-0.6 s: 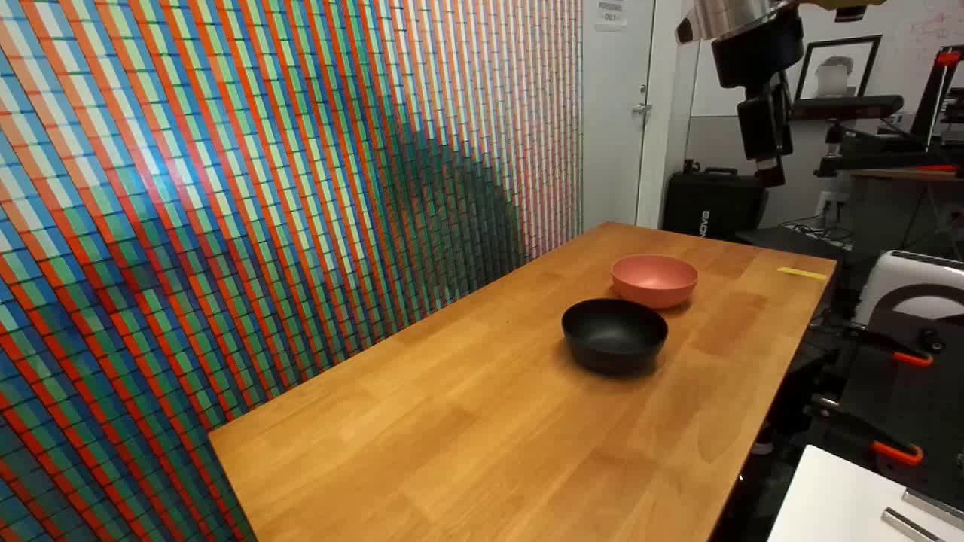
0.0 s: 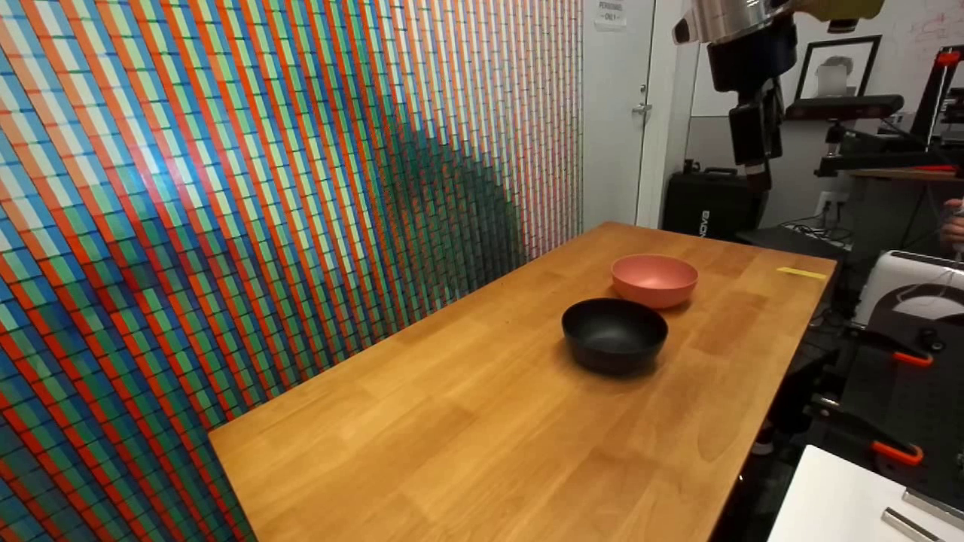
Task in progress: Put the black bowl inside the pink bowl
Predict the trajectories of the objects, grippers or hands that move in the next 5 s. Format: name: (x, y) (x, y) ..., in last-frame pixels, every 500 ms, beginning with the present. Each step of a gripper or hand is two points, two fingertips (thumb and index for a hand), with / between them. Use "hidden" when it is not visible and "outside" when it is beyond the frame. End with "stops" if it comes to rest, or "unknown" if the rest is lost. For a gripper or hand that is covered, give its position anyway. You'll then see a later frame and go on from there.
black bowl: (615, 334) (615, 334) (615, 334) (615, 334) (615, 334) (609, 318) (604, 301) (608, 266) (641, 218) (673, 213) (678, 219)
human hand: (958, 208)/(944, 205) outside outside outside outside outside outside (884, 236)/(866, 231) (879, 243)/(864, 239) (867, 253)/(853, 256) (851, 257)/(837, 259)
gripper: (769, 156)/(759, 187) (678, 185)/(655, 222) (644, 263)/(621, 307) (618, 325)/(597, 371) (603, 355)/(586, 399) (588, 361)/(580, 377) (584, 359)/(583, 361) (577, 297)/(576, 299) (609, 239)/(608, 240) (643, 234)/(642, 236) (647, 241)/(646, 243)

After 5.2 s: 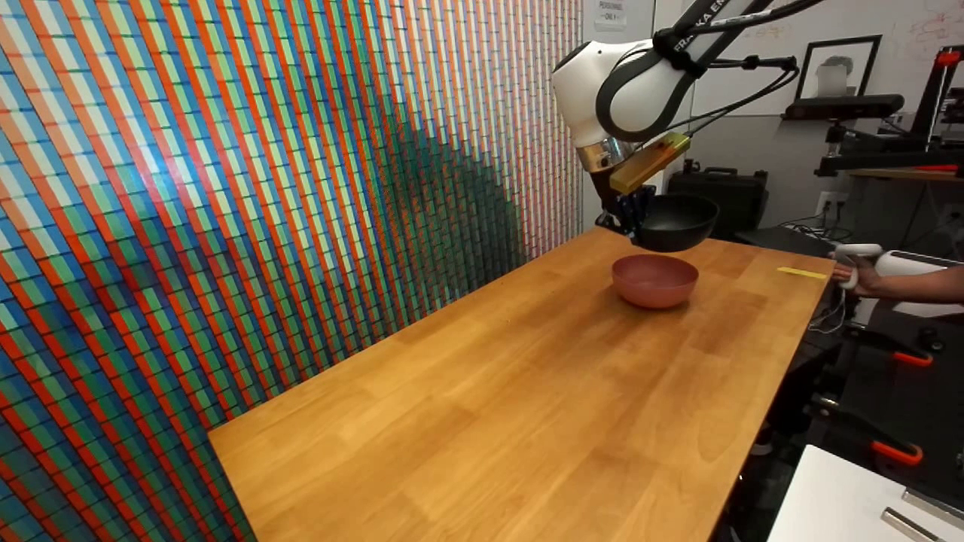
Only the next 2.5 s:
black bowl: (673, 221) (654, 264) stops
human hand: (843, 257)/(831, 256) (839, 257)/(826, 256) (853, 246)/(837, 246) (882, 188)/(862, 190) (894, 169)/(873, 175) (899, 163)/(878, 173)
gripper: (640, 242)/(638, 243) (631, 248)/(623, 254) (635, 239)/(609, 259) (629, 216)/(596, 237) (621, 154)/(589, 170) (643, 122)/(612, 135)

